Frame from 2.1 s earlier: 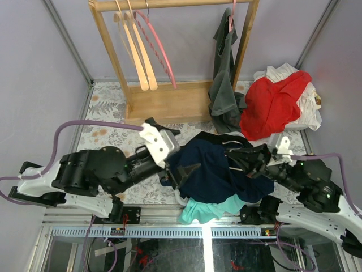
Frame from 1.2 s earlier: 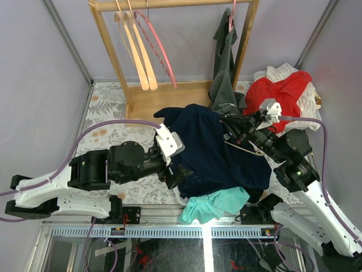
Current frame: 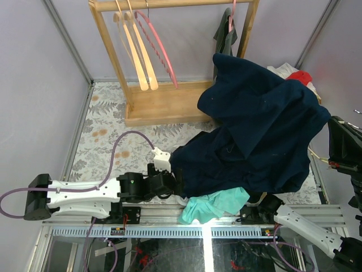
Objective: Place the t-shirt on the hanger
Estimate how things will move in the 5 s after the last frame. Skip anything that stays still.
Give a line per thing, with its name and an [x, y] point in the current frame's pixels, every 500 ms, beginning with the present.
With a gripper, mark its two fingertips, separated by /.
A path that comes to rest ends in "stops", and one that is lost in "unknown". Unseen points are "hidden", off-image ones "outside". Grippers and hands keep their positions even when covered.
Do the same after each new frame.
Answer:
navy t-shirt: [252, 131] [250, 129] [248, 125] [262, 123] [296, 124] [304, 125] [287, 131] [276, 135] [262, 141] [235, 158] [224, 174]
cream hanger with metal hook: [320, 128] [318, 125] [317, 122] [333, 118] [354, 116] hidden [341, 128] [329, 128] [309, 130] [260, 146] [250, 167]
white basket with teal and black clothes: [215, 177] [195, 166] [174, 153] [165, 144] [165, 145] [165, 145] [156, 146] [128, 149] [95, 147] stops
robot's left gripper: [167, 180]/[184, 183] [161, 173]/[162, 173] [133, 155]/[134, 154] [123, 153]/[132, 147] [130, 138]/[140, 131] [193, 135]/[210, 134] [205, 130]/[220, 126] [171, 139]/[183, 131] [143, 141]/[153, 132] [165, 127]/[179, 126] [156, 132]/[170, 134]
robot's right gripper: [329, 116]/[329, 116] [333, 116]/[333, 116] [322, 110]/[322, 110] [344, 111]/[344, 111] outside outside [353, 114]/[353, 114] [338, 117]/[338, 117] [316, 119]/[316, 119] [260, 137]/[260, 137] [250, 161]/[250, 161]

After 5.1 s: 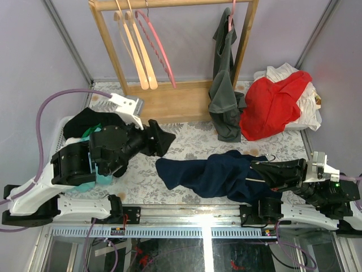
navy t-shirt: [222, 177] [219, 178] [216, 178] [213, 179] [209, 181] [204, 184] [203, 185] [195, 186] [187, 189] [180, 193] [173, 197]
cream hanger with metal hook: [248, 171] [241, 173] [235, 174] [228, 176] [222, 176] [216, 175] [214, 175] [202, 179] [190, 184] [182, 190] [174, 196]
robot's left gripper: [161, 130]/[176, 135] [188, 141]/[201, 157] [203, 154]/[210, 171] [212, 169]/[215, 178] [216, 174]/[217, 177] [213, 173]/[214, 177] [214, 177]/[214, 178] [199, 180]/[200, 182] [191, 187]/[191, 188] [183, 189]/[183, 191] [175, 196]/[175, 198]
robot's right gripper: [250, 163]/[250, 163] [244, 163]/[244, 163] [237, 165]/[237, 165] [228, 168]/[228, 168] [222, 169]/[222, 169] [215, 169]/[215, 169] [212, 170]/[212, 170] [233, 166]/[235, 157] [228, 160]/[234, 154] [217, 182]/[218, 175] [205, 197]/[206, 191]

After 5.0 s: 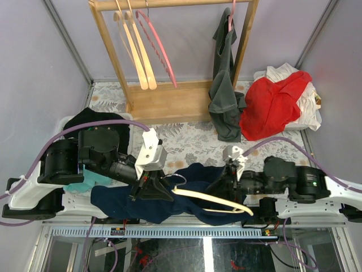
navy t-shirt: [173, 197] [172, 198] [172, 198] [172, 198] [172, 198] [173, 197] [173, 197] [174, 197] [179, 194] [182, 188] [188, 171]
cream hanger with metal hook: [173, 197] [170, 198] [170, 198] [170, 197] [171, 192] [174, 184] [174, 178] [173, 174] [173, 172] [179, 169] [182, 154]
robot's left gripper: [175, 197]/[174, 199] [171, 200]/[171, 202] [173, 200]/[173, 202] [172, 200]/[171, 202] [172, 197]/[172, 199] [176, 180]/[176, 182] [173, 174]/[174, 176] [172, 172]/[172, 173] [172, 169]/[173, 171] [179, 169]/[179, 171] [185, 148]/[186, 150]
robot's right gripper: [203, 198]/[204, 192] [195, 198]/[198, 186] [189, 198]/[193, 185] [196, 186]/[201, 179] [216, 174]/[216, 174] [228, 176]/[228, 176] [235, 175]/[235, 175] [242, 174]/[242, 174] [250, 168]/[250, 168] [232, 157]/[232, 157] [234, 141]/[234, 141]

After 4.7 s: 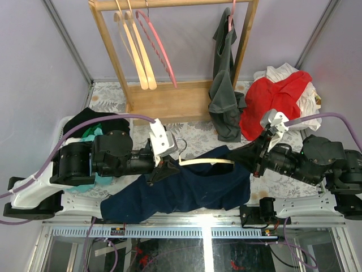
navy t-shirt: [182, 186] [191, 163] [201, 159] [194, 164] [185, 175] [179, 186] [167, 189] [168, 190] stops
cream hanger with metal hook: [181, 168] [183, 146] [201, 137] [195, 145] [186, 156] [177, 166] [156, 167] [161, 168] [164, 170] stops
robot's left gripper: [180, 166]/[181, 168] [183, 142]/[184, 144] [198, 127]/[199, 129] [193, 136]/[193, 138] [187, 157]/[187, 159] [180, 164]/[180, 166] [160, 163]/[160, 166] [165, 164]/[165, 166] [169, 167]/[169, 169] [169, 168]/[169, 170] [166, 167]/[166, 169]
robot's right gripper: [226, 154]/[226, 154] [249, 135]/[249, 134] [265, 126]/[265, 126] [223, 161]/[228, 144] [260, 155]/[264, 135] [237, 164]/[242, 146] [246, 176]/[250, 155] [230, 176]/[231, 169] [228, 180]/[229, 171] [242, 174]/[245, 160] [240, 186]/[242, 171]

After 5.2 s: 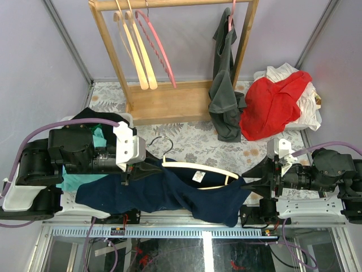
navy t-shirt: [168, 191] [169, 191] [171, 191] [172, 191] [174, 191] [186, 190] [189, 190] [188, 192] [189, 194] [201, 194] [213, 193]
cream hanger with metal hook: [164, 171] [165, 170] [168, 171] [169, 171] [176, 171] [176, 172] [165, 174] [160, 176] [165, 178] [186, 174] [207, 170]
robot's left gripper: [166, 167]/[166, 169] [165, 166]/[165, 169] [170, 168]/[170, 170] [170, 168]/[170, 170] [177, 172]/[177, 174] [178, 174]/[178, 176] [168, 178]/[168, 180] [163, 179]/[163, 181] [168, 181]/[168, 183] [170, 177]/[170, 183] [157, 160]/[158, 170]
robot's right gripper: [239, 186]/[240, 176] [239, 184]/[240, 179] [241, 184]/[243, 172] [242, 180]/[243, 176] [238, 175]/[239, 175] [215, 167]/[215, 166] [185, 172]/[186, 169] [185, 178]/[187, 168] [185, 185]/[186, 175] [190, 183]/[191, 179] [222, 178]/[222, 173]

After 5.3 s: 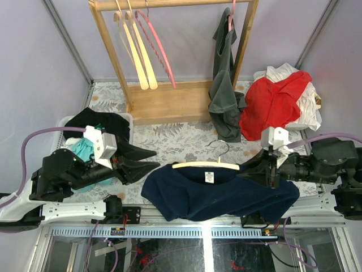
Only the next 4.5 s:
navy t-shirt: [219, 193] [225, 176] [231, 157] [233, 141] [228, 135] [223, 128] [218, 119] [210, 99] [210, 91] [210, 80]
cream hanger with metal hook: [219, 168] [234, 146] [250, 121] [258, 99] [243, 88] [229, 78] [216, 65] [210, 48] [213, 37] [220, 27]
robot's left gripper: [159, 156]/[161, 164] [165, 151]/[168, 158] [148, 138]/[152, 143] [144, 139]/[148, 144] [146, 141]/[151, 146] [147, 141]/[151, 147] [146, 143]/[150, 149] [148, 144]/[152, 149] [150, 143]/[154, 148] [151, 142]/[156, 147]
robot's right gripper: [234, 173]/[235, 169] [241, 168]/[242, 163] [261, 125]/[265, 122] [266, 104]/[271, 103] [270, 93]/[276, 93] [213, 85]/[217, 83] [217, 73]/[220, 72] [210, 54]/[214, 53] [212, 46]/[215, 45] [220, 34]/[224, 33]

